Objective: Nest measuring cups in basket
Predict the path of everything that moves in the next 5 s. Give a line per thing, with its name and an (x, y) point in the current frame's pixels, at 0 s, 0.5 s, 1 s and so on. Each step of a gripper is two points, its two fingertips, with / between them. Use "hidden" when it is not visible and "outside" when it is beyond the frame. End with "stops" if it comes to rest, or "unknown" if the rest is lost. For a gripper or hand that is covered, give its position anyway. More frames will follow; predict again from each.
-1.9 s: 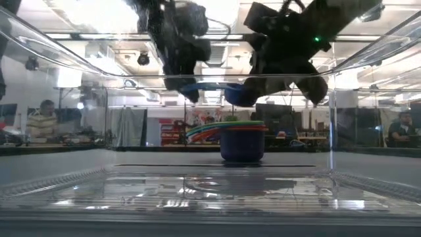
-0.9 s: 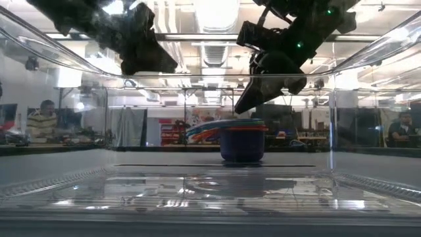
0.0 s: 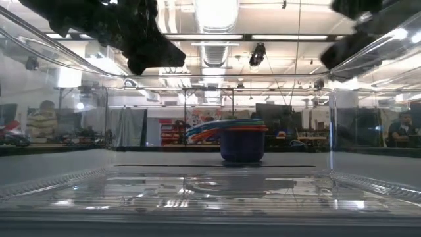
yellow measuring cup: hidden hidden hidden (362, 122) (296, 57) (251, 82) (244, 100) (238, 119) (236, 123) (237, 124) (231, 122)
robot's left gripper: (184, 64)/(185, 58) (185, 62)/(186, 56) (185, 62)/(186, 56) (185, 68)/(186, 63) (188, 68)/(189, 63) (181, 65)/(182, 60) (178, 69)/(179, 66) stops
robot's right gripper: (345, 69)/(335, 75) outside outside (378, 114)/(378, 114) (312, 67)/(312, 67) (265, 91)/(266, 92) (243, 117)/(245, 119) (249, 109)/(251, 111) (251, 101)/(251, 101) (249, 110)/(242, 102) (228, 130)/(222, 117)

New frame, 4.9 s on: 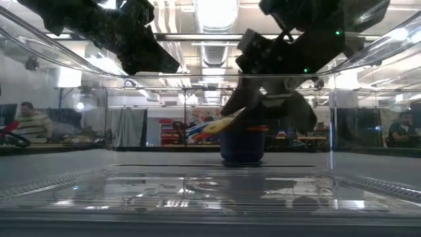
dark purple measuring cup: (240, 144) (241, 144) (242, 144) (243, 144) (246, 143) (252, 143) (256, 144) (256, 144) (256, 144) (254, 144) (255, 141)
red-orange measuring cup: (237, 136) (237, 136) (239, 136) (240, 136) (242, 135) (248, 134) (253, 136) (253, 136) (253, 136) (251, 136) (251, 132)
teal measuring cup: (234, 132) (235, 132) (236, 132) (237, 132) (240, 131) (246, 130) (251, 132) (251, 132) (251, 132) (249, 131) (249, 128)
green measuring cup: (235, 128) (236, 128) (237, 128) (238, 128) (240, 127) (245, 126) (251, 128) (251, 128) (251, 128) (249, 127) (248, 124)
blue measuring cup: (234, 124) (235, 124) (236, 125) (237, 125) (239, 124) (245, 124) (250, 126) (250, 126) (250, 126) (249, 124) (247, 122)
yellow measuring cup: (232, 123) (229, 120) (233, 121) (236, 122) (237, 122) (243, 122) (248, 123) stops
robot's left gripper: (177, 71)/(179, 67) (177, 72)/(178, 68) (186, 70)/(186, 66) (213, 93)/(211, 93) (219, 118)/(212, 126) (226, 116)/(220, 123) (231, 111)/(233, 115) (235, 117)/(238, 124) (233, 127)/(233, 138) (237, 131)/(229, 141) (230, 135)/(225, 141)
robot's right gripper: (231, 129)/(225, 116) (218, 117)/(219, 106) (238, 86)/(240, 81) (281, 59)/(282, 62) (291, 62)/(291, 65) stops

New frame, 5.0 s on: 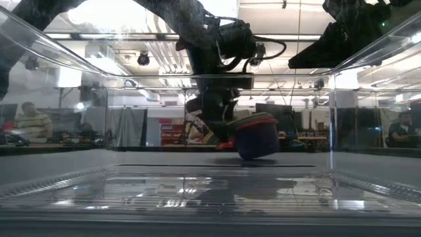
dark purple measuring cup: (255, 141) (258, 143) (261, 144) (262, 145) (262, 145) (263, 143) (265, 142) (269, 142) (271, 145) (273, 144) (276, 146)
red-orange measuring cup: (251, 132) (254, 134) (258, 136) (259, 136) (259, 136) (260, 134) (262, 132) (266, 127) (269, 117) (270, 120) (274, 123)
teal measuring cup: (249, 128) (252, 130) (255, 131) (256, 131) (256, 131) (257, 130) (260, 128) (264, 123) (267, 110) (269, 114) (272, 119)
green measuring cup: (248, 124) (252, 125) (255, 126) (256, 126) (256, 126) (257, 125) (259, 124) (263, 119) (266, 106) (268, 109) (271, 114)
blue measuring cup: (247, 122) (251, 123) (254, 124) (255, 124) (255, 124) (256, 123) (258, 122) (262, 117) (265, 104) (267, 107) (271, 112)
yellow measuring cup: (246, 120) (250, 121) (253, 122) (254, 122) (254, 122) (255, 120) (257, 119) (261, 115) (264, 102) (266, 105) (269, 110)
robot's left gripper: (230, 135)/(225, 141) (236, 119)/(234, 120) (239, 114)/(232, 118) (243, 120)/(230, 127) (241, 124)/(226, 128) (242, 138)/(227, 144) (238, 140)/(230, 143) (229, 138)/(224, 139) (235, 120)/(231, 121) (240, 119)/(235, 121) (248, 118)/(239, 121)

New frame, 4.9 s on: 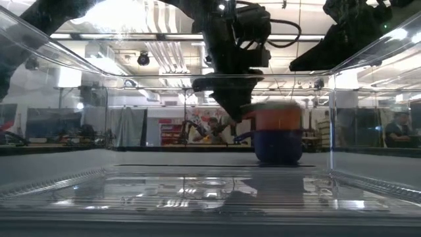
dark purple measuring cup: (276, 146) (277, 147) (281, 144) (285, 140) (285, 139) (282, 137) (272, 129) (240, 124) (198, 124) (193, 139) (199, 143)
red-orange measuring cup: (274, 120) (275, 134) (279, 137) (283, 137) (284, 138) (281, 135) (272, 128) (242, 123) (200, 123) (192, 132) (196, 136)
teal measuring cup: (272, 116) (273, 129) hidden hidden hidden hidden hidden hidden hidden (191, 130) (194, 132)
green measuring cup: (271, 111) (272, 124) (277, 135) (282, 147) (285, 149) stops
blue measuring cup: (270, 109) (271, 121) hidden hidden hidden hidden hidden hidden hidden hidden hidden
yellow measuring cup: (269, 107) (270, 119) hidden hidden hidden (282, 153) stops
robot's left gripper: (246, 118)/(239, 121) (257, 118)/(241, 123) (261, 140)/(242, 147) (262, 133)/(248, 139) (258, 151)/(249, 157) (252, 154)/(252, 154) (242, 135)/(241, 136) (218, 111)/(218, 112) (170, 121)/(170, 122) (168, 133)/(169, 145) (159, 125)/(158, 137)
robot's right gripper: (292, 66)/(291, 68) (292, 66)/(291, 68) (292, 66)/(291, 69) (292, 67)/(291, 69) (292, 67)/(291, 69) (292, 67)/(291, 69) (292, 67)/(291, 69) (296, 57)/(294, 60) (295, 57)/(293, 60) (296, 59)/(294, 62) (295, 71)/(295, 75)

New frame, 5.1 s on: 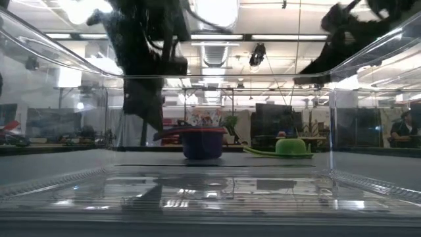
green measuring cup: (285, 149) (285, 149) (285, 149) (282, 144) (281, 147) (279, 148) (276, 148) (277, 149) (278, 144) (281, 138) (269, 120)
blue measuring cup: hidden hidden hidden hidden (280, 151) (278, 151) (275, 151) (275, 151) (278, 147) (281, 141) (268, 122)
yellow measuring cup: (282, 153) (282, 153) (282, 153) (279, 150) (278, 152) (275, 153) (272, 153) (273, 153) (278, 150) (282, 146) (269, 124)
robot's left gripper: (161, 119)/(162, 130) (183, 88)/(191, 89) (181, 91)/(189, 92) (181, 91)/(189, 92) (181, 91)/(189, 92) (181, 91)/(189, 92) (181, 91)/(189, 93) (180, 94)/(187, 96) (181, 93)/(188, 95) (181, 92)/(189, 94) (193, 81)/(200, 79)
robot's right gripper: (294, 80)/(295, 82) (271, 101)/(272, 101) (251, 136)/(252, 135) (248, 154)/(249, 152) (253, 151)/(254, 150) (256, 152)/(254, 151) (264, 153)/(255, 149) (271, 157)/(257, 153) (268, 163)/(260, 160) (258, 151)/(257, 151) (245, 121)/(245, 121)

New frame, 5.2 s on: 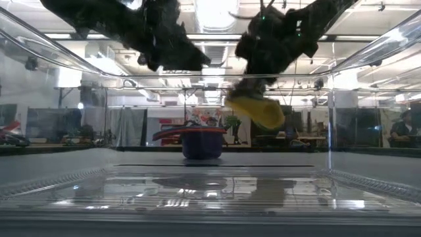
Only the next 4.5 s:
green measuring cup: (260, 109) (243, 87) (236, 76) (234, 76) (225, 77) (204, 79) (199, 75) (200, 73) (200, 76) (199, 79)
blue measuring cup: (259, 110) (243, 86) (236, 75) (235, 74) (226, 75) (205, 76) (199, 71) (200, 70) (200, 73) (199, 76)
yellow measuring cup: (259, 111) (243, 84) (237, 73) (236, 71) (227, 72) (206, 72) (200, 66) (201, 64) (201, 68) (201, 71)
robot's left gripper: (202, 69)/(209, 63) (210, 59)/(216, 51) (222, 54)/(230, 43) (232, 51)/(234, 49) (233, 55)/(233, 55) (202, 59)/(203, 58) (193, 50)/(193, 50) (197, 50)/(197, 50) (197, 57)/(199, 54) (197, 57)/(198, 56)
robot's right gripper: (233, 97)/(233, 97) (219, 61)/(219, 61) (210, 36)/(210, 36) (210, 36)/(210, 36) (218, 19)/(214, 29) (245, 47)/(241, 57) (218, 68)/(218, 80) (209, 69)/(210, 80) (213, 85)/(213, 85) (214, 84)/(214, 85)

